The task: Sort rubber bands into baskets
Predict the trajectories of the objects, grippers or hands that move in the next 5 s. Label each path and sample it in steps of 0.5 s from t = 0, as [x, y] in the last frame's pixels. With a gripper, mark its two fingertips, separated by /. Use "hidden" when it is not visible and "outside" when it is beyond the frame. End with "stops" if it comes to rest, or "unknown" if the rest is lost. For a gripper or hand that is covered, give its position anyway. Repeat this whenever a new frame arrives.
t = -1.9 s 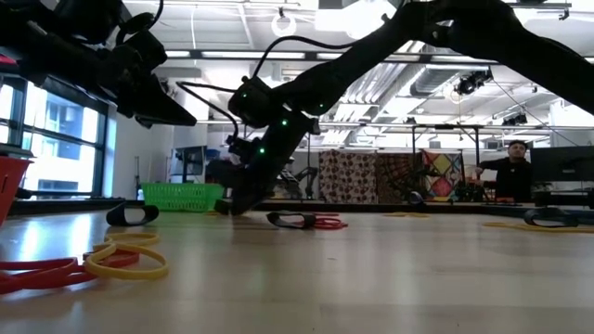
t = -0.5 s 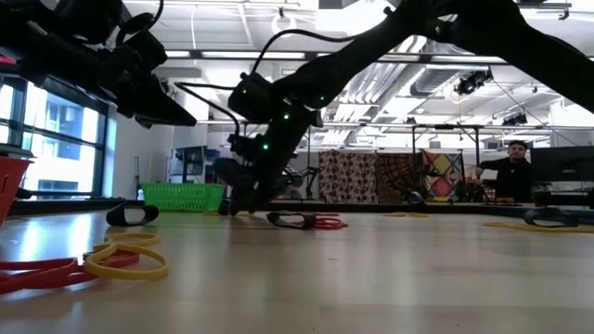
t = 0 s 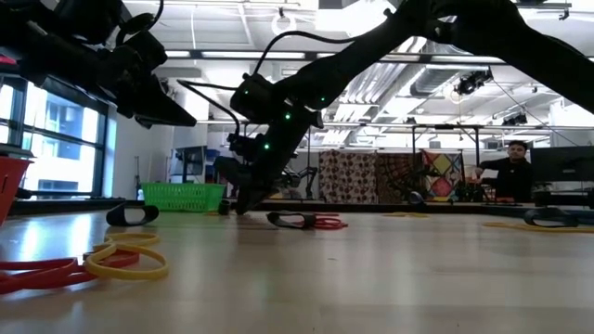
robot's right gripper: [239, 214]/[240, 214] [238, 213]/[239, 213] [235, 215]/[245, 214] [234, 218]/[235, 218] [230, 183]/[230, 183] [244, 176]/[245, 176] [238, 211]/[253, 208] [233, 224]/[247, 222] [237, 220]/[237, 220] [236, 189]/[236, 189] [232, 212]/[245, 209]

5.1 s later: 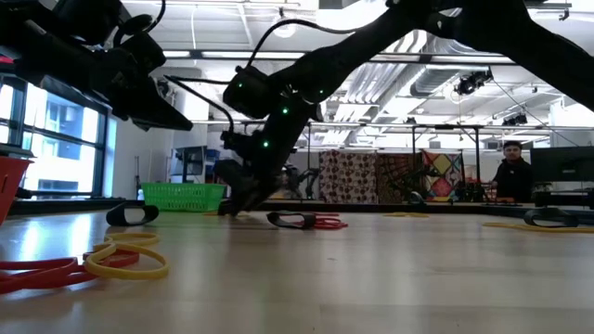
yellow rubber band: [228, 214] [228, 214] [228, 214] [226, 211] [226, 193] [221, 176] [218, 171] [214, 169] [212, 168] [212, 167] [197, 143]
robot's left gripper: [191, 126]/[191, 126] [191, 126]/[191, 126] [191, 126]/[191, 126] [191, 127]/[191, 127] [191, 127]/[191, 126] [194, 125]/[194, 124] [200, 121]/[200, 120] [206, 132]/[207, 132] [206, 130]/[206, 130] [206, 129]/[206, 129] [199, 105]/[199, 105]
robot's right gripper: [235, 215]/[249, 211] [236, 231]/[242, 230] [235, 218]/[235, 218] [235, 205]/[235, 205] [235, 168]/[235, 168] [231, 137]/[231, 137] [217, 124]/[217, 124] [209, 119]/[209, 119] [206, 116]/[206, 116] [206, 113]/[206, 113] [235, 98]/[235, 98]

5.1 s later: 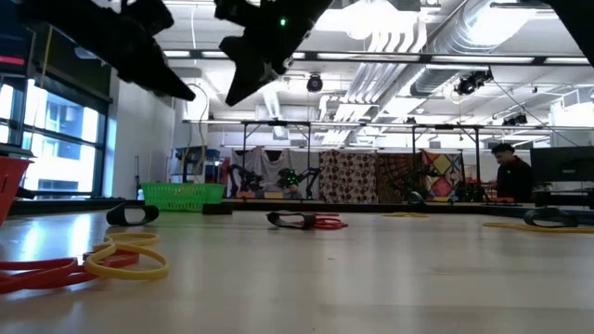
yellow rubber band: [193, 137] [156, 121] [71, 76] [11, 21] hidden hidden hidden hidden hidden hidden hidden
robot's left gripper: [195, 98]/[195, 98] [172, 58]/[172, 58] outside outside outside outside outside outside [56, 133]/[14, 111] [32, 237]/outside [20, 239]/outside
robot's right gripper: [231, 104]/[231, 104] [241, 119]/[241, 119] [285, 145]/[285, 145] stops

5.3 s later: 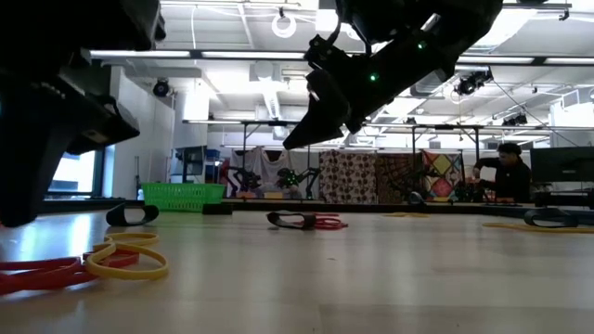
red rubber band: [61, 273] [61, 273] [67, 247] [76, 205] [85, 162] [160, 122] [192, 125] [189, 154] [189, 174] [187, 176] [187, 185]
yellow rubber band: [126, 256] [126, 256] [125, 256] [122, 256] [120, 256] [146, 248] stops
robot's left gripper: [14, 225]/outside [13, 272]/outside outside outside [99, 69]/[99, 69] [181, 27]/[181, 27] [194, 67]/[194, 67] [187, 110]/[187, 110] [192, 148]/[192, 148] [192, 143]/[192, 143] [188, 164]/[188, 164]

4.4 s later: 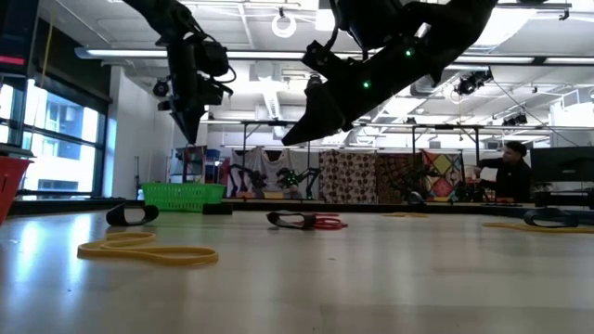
red rubber band: [187, 174] [187, 183] [186, 193] hidden hidden hidden hidden hidden hidden hidden hidden
robot's left gripper: [191, 143]/[191, 143] [188, 158]/[188, 158] [189, 174]/[189, 174] [190, 175]/[192, 175] [209, 152]/[212, 153] [261, 107]/[263, 107] [272, 128]/[273, 128] [279, 130]/[280, 130] [281, 157]/[281, 157] [204, 162]/[202, 162] [163, 164]/[156, 163]
robot's right gripper: [284, 143]/[284, 143] [284, 143]/[284, 143] [292, 144]/[292, 144] [293, 150]/[293, 150] [292, 149]/[292, 149] [296, 155]/[296, 155] stops

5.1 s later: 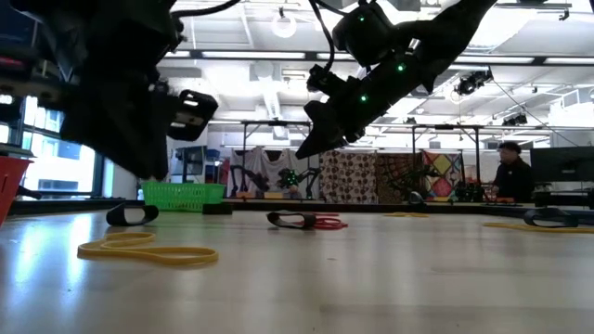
yellow rubber band: [148, 250] [148, 250] [148, 250] [164, 226] [163, 185] [97, 109] [48, 65] hidden hidden hidden hidden
red plastic basket: [9, 189] [19, 193] stops
robot's left gripper: [160, 177]/[151, 177] [165, 235]/[144, 240] [156, 247]/[150, 248] [164, 218]/[164, 218] [176, 103]/[176, 103] [81, 41]/[80, 41] outside outside outside outside outside

